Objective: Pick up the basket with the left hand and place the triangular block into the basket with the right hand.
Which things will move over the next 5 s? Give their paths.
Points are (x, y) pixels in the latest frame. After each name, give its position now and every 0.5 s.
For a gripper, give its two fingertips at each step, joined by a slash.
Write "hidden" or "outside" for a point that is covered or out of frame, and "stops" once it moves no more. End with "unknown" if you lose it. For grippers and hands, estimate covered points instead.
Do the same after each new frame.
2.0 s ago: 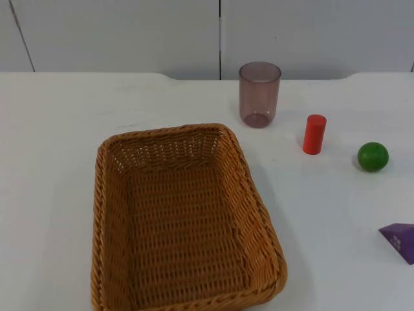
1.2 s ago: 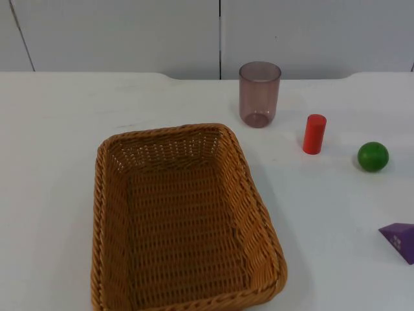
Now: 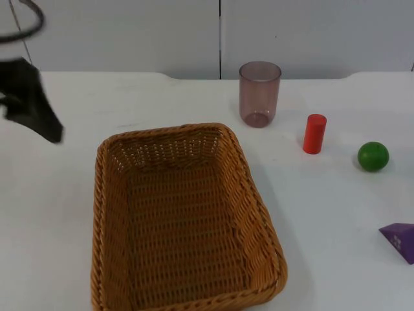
brown wicker basket: (184, 221) (184, 221) (205, 221) (178, 215) (151, 209) (128, 206) (125, 213) (122, 221) (120, 223) stops
left gripper: (0, 159)/(59, 141) (81, 235)/(159, 226) (116, 233)/(144, 236) (94, 228)/(118, 230) (73, 223)/(92, 224) (54, 220)/(71, 220) (52, 228)/(68, 227) (50, 235)/(66, 235) stops
right gripper: outside outside outside outside outside outside outside (390, 251)/(413, 249) (395, 247)/(413, 246) (403, 242)/(413, 239) outside

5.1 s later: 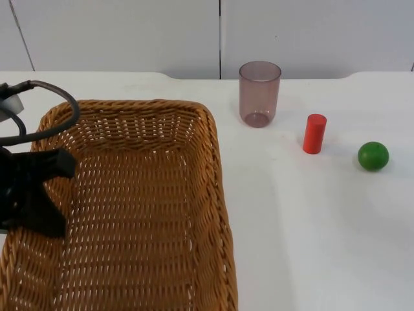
brown wicker basket: (119, 222) (119, 223) (120, 225) (121, 225) (129, 223) (149, 218) (169, 212) (177, 210) stops
purple triangular block: hidden hidden (246, 155) (195, 186) (171, 202) (186, 198) (201, 193) (208, 191) stops
left gripper: (47, 236)/(63, 236) (47, 237)/(63, 236) (48, 238)/(64, 238) (48, 238)/(64, 238) (57, 234)/(74, 235) (79, 224)/(98, 226) (101, 214)/(122, 217) (63, 156)/(105, 152) (0, 84)/(69, 71) outside outside
right gripper: outside outside (232, 167)/(254, 156) (166, 158)/(190, 147) (126, 153)/(151, 141) outside outside outside outside outside outside

